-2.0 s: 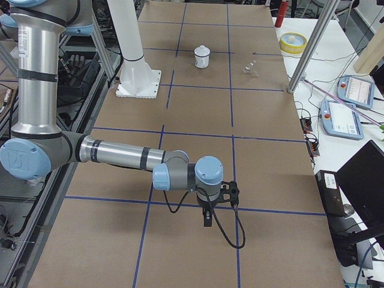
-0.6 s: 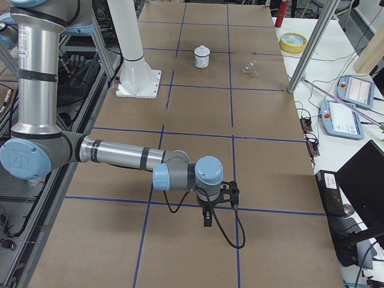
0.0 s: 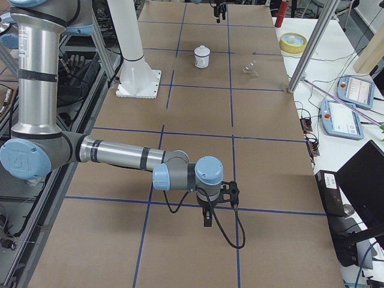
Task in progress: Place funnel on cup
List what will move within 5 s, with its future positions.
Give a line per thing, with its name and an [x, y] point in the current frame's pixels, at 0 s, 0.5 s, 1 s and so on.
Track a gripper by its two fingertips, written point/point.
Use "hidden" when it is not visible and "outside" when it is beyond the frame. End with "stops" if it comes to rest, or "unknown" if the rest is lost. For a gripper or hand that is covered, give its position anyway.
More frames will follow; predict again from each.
white cup lid with knob: [202, 50] [202, 50] [202, 50] [202, 50] [203, 50] [201, 49] [198, 46] [194, 44] [190, 49] [185, 53] [185, 53]
robot's left gripper: [222, 25]/[217, 28] [211, 39]/[208, 44] [205, 46]/[203, 53] [204, 49]/[202, 54] [204, 51]/[203, 53] [206, 43]/[205, 46] [204, 32]/[202, 35] [195, 45]/[193, 47] [188, 51]/[186, 53] [190, 49]/[187, 52] [201, 37]/[197, 41]

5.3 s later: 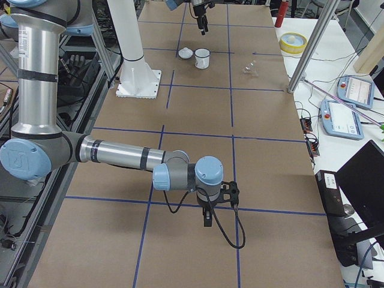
clear glass funnel: [250, 69] [250, 69] [250, 69] [250, 69] [250, 69] [247, 60] [243, 50] [227, 42] [206, 34] [206, 40] [205, 46]
robot's left gripper: [207, 36]/[204, 38] [224, 45]/[227, 45] [239, 60]/[245, 57] [247, 69]/[253, 66] [252, 69]/[254, 69] [257, 63]/[257, 63] [251, 51]/[251, 50] [225, 37]/[225, 37] [208, 41]/[208, 41] [208, 49]/[208, 50] [205, 52]/[205, 52]

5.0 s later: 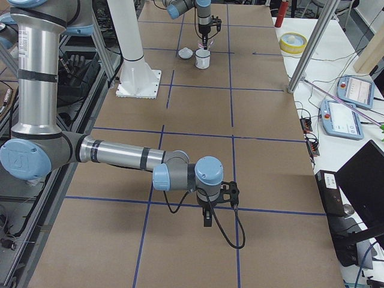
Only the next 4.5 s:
robot's left gripper: [205, 52]/[205, 52] [201, 56]/[201, 56] [201, 59]/[201, 60] [202, 55]/[200, 61] [200, 46]/[196, 52] [205, 34]/[199, 39] [221, 9]/[215, 15] outside/[212, 2] outside/[206, 2] outside/[205, 2]

